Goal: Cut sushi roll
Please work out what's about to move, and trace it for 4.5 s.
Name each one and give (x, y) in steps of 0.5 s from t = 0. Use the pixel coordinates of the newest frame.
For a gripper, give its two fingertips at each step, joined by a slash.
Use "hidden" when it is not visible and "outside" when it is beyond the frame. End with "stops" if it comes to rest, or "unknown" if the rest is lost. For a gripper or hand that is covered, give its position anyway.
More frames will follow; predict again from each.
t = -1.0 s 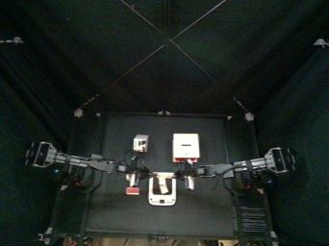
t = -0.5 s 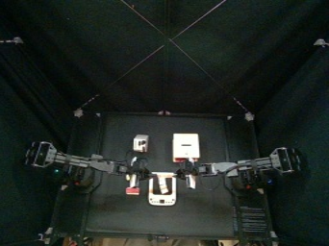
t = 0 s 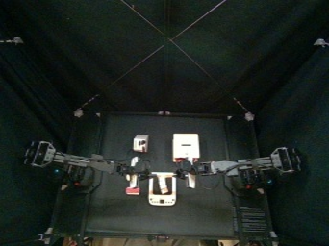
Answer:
small knife with tan handle: (164, 175) (163, 175) (161, 173) (162, 173) (162, 175) (161, 177) (162, 178) stops
robot's left gripper: (152, 175)/(151, 181) (151, 175)/(150, 181) (149, 173)/(149, 179) (148, 174)/(148, 180) (149, 177)/(149, 183) (147, 179)/(147, 184) (148, 181)/(148, 187) stops

